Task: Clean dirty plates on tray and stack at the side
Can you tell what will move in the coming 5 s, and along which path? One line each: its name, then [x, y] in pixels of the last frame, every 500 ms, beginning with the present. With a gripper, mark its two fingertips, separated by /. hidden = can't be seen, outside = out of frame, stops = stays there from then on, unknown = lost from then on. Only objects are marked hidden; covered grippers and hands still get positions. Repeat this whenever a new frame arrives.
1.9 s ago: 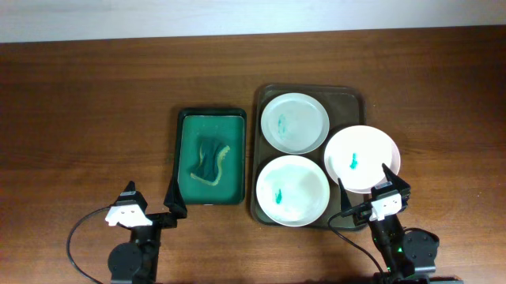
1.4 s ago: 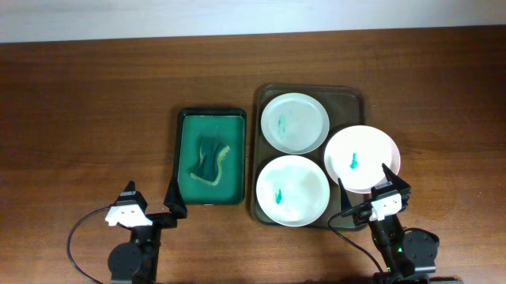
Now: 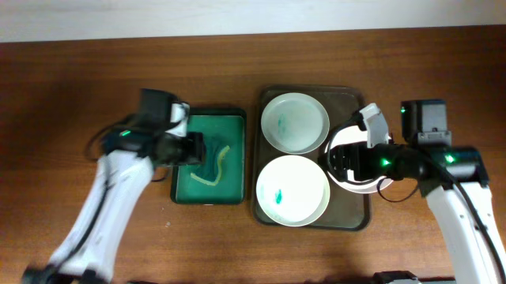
green and yellow sponge: [210, 162] [210, 160] [211, 158] [216, 144] [244, 161] [273, 185] [281, 184] [290, 176] [259, 153] [206, 157] [208, 158]
white plate: [293, 190] [293, 190] [293, 190] [293, 190] [292, 187] [288, 182] [287, 178] [289, 176] [285, 175] [293, 180] [292, 171]
pale blue-grey plate: [295, 123] [295, 123] [295, 123] [295, 123] [295, 121] [295, 118] [295, 114] stops
robot's left gripper: [177, 151]/[202, 149] [211, 154]/[213, 154] [210, 169]/[210, 169] [212, 146]/[212, 146] [235, 150]/[235, 150] [283, 188]/[283, 188] [291, 173]/[291, 173] [284, 185]/[284, 185] [258, 149]/[258, 149] [209, 153]/[209, 153] [201, 141]/[215, 140]
robot's right gripper: [319, 161]/[347, 154] [331, 163]/[331, 163] [330, 171]/[333, 170] [329, 192]/[337, 193] [325, 186]/[325, 186] [324, 186]/[324, 186] [324, 185]/[324, 185] [321, 185]/[321, 185] [320, 186]/[320, 186] [329, 180]/[329, 180] [343, 161]/[343, 161]

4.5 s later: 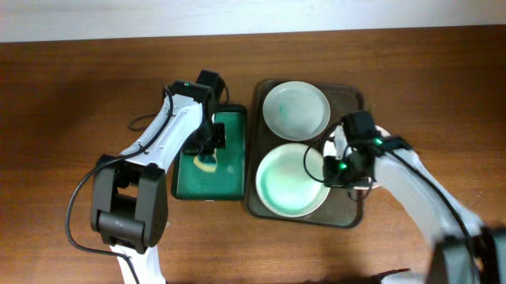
white plate: [293, 180] [292, 171] [291, 162] [291, 154] [291, 151] [291, 148] [390, 133] [425, 145] [434, 164] stops
pale pink plate: [361, 155] [361, 155] [361, 155] [361, 155] [361, 155] [361, 155] [361, 155] [361, 155] [361, 155] [351, 162] [313, 175]
robot's left gripper: [209, 153]/[209, 153] [201, 141]/[215, 140] [180, 135]/[222, 131] stops
robot's right gripper: [329, 180]/[329, 180] [343, 161]/[343, 161] [322, 162]/[322, 162] [323, 161]/[323, 161] [331, 155]/[332, 155] [330, 155]/[330, 155] [414, 142]/[414, 142] [455, 184]/[460, 194] [382, 137]/[405, 143] [386, 167]/[387, 167] [338, 176]/[342, 176]

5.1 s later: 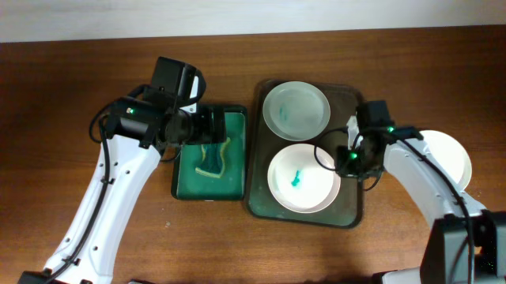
green and yellow sponge: [212, 159] [212, 159] [214, 158] [225, 153] [237, 149] [255, 154] [283, 174] [300, 182] [290, 176] [238, 159] [215, 161]
pale pink plate: [304, 178] [304, 178] [304, 178] [304, 178] [304, 178] [303, 178] [300, 176] [299, 175] [297, 174] [297, 172] [310, 163]
robot's left gripper: [181, 131]/[223, 127] [210, 141]/[219, 141] [203, 153]/[223, 153] [207, 158]/[223, 158] [213, 161]/[213, 161] [276, 149]/[276, 149] [306, 175]/[306, 175] [282, 157]/[282, 157] [295, 180]/[295, 180] [244, 139]/[244, 139] [213, 154]/[230, 154]
robot's right gripper: [338, 171]/[344, 171] [336, 169]/[345, 169] [335, 170]/[344, 170] [335, 173]/[348, 173] [346, 172]/[352, 173] [337, 180]/[344, 181] [334, 177]/[335, 177] [330, 180]/[330, 180] [330, 180]/[330, 180] [328, 178]/[331, 178] [350, 166]/[350, 166]

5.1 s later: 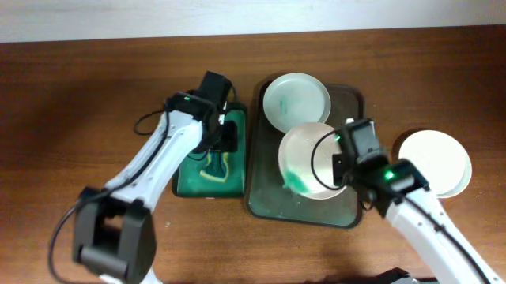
pale pink plate: [315, 161] [303, 159] [304, 157] [304, 156] [304, 156] [363, 159] [436, 163] stops
pale blue-grey plate: [296, 104] [296, 104] [296, 104] [296, 104] [296, 104] [296, 104] [296, 104] [296, 104] [297, 106] [311, 154] [307, 157]
robot's left gripper: [211, 147]/[233, 146] [198, 139]/[238, 137] [198, 139]/[238, 137] [198, 139]/[238, 137] [198, 139]/[238, 137] [198, 139]/[238, 137] [199, 139]/[238, 137] [199, 139]/[238, 137] [198, 139]/[238, 137] [199, 139]/[238, 137] [207, 135]/[239, 138]
robot's right gripper: [352, 161]/[353, 161] [337, 158]/[337, 158] [334, 157]/[335, 157] [334, 157]/[335, 157] [335, 157]/[335, 157] [380, 150]/[380, 150] [460, 186]/[463, 192] [328, 101]/[345, 100] [331, 111]/[331, 111] [346, 165]/[346, 165] [333, 172]/[339, 172]

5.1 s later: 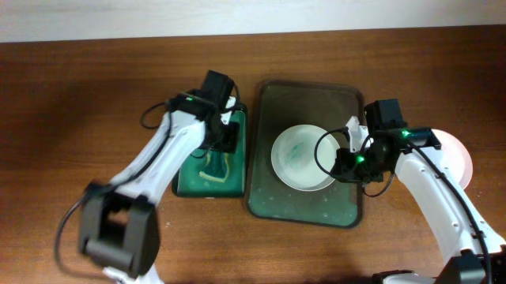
green and yellow sponge: [214, 164] [213, 169] [217, 164] [215, 173] [215, 163] [253, 134] [293, 153] [280, 167] [302, 167] [308, 177] [279, 160]
pale blue-grey plate: [306, 158] [306, 158] [306, 158] [306, 158] [306, 158] [306, 158] [303, 164] [301, 169] [304, 166] [301, 165] [303, 159]
green water basin: [210, 150] [210, 150] [210, 150] [209, 152] [206, 156] stops
robot's left gripper: [216, 142]/[235, 144] [218, 157]/[224, 157] [207, 182]/[223, 181] [203, 160]/[226, 159] [215, 167]/[215, 167] [246, 117]/[246, 117] [298, 147]/[298, 147] [283, 162]/[283, 162] [310, 160]/[310, 160] [308, 171]/[308, 171] [281, 152]/[281, 152]
robot's right gripper: [333, 174]/[338, 174] [333, 178]/[339, 178] [333, 177]/[339, 178] [333, 177]/[339, 177] [338, 168]/[347, 169] [343, 164]/[350, 165] [335, 171]/[335, 171] stops

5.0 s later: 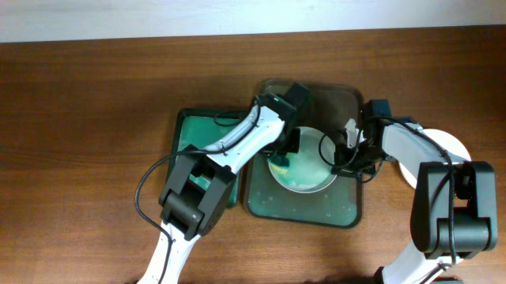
green and yellow sponge: [279, 160] [294, 173] [268, 162] [226, 143] [202, 171] stops
pale blue-grey plate: [303, 159] [302, 167] [302, 169] [303, 168] [306, 163] [319, 152] [313, 148] [311, 145] [311, 145] [313, 143] [319, 139]
robot's left gripper: [281, 152]/[281, 152] [319, 165]/[319, 165] [275, 157]/[275, 157] [214, 122]/[214, 122] [200, 157]/[215, 156] [183, 135]/[225, 130] stops
robot's right gripper: [335, 172]/[335, 172] [337, 172]/[338, 172] [336, 173]/[336, 173] [336, 172]/[336, 172] [339, 170]/[339, 170] [357, 152]/[358, 152] [345, 150]/[346, 150] [340, 147]/[340, 147] [340, 147]/[340, 147] [340, 147]/[340, 147] [351, 145]/[351, 145]

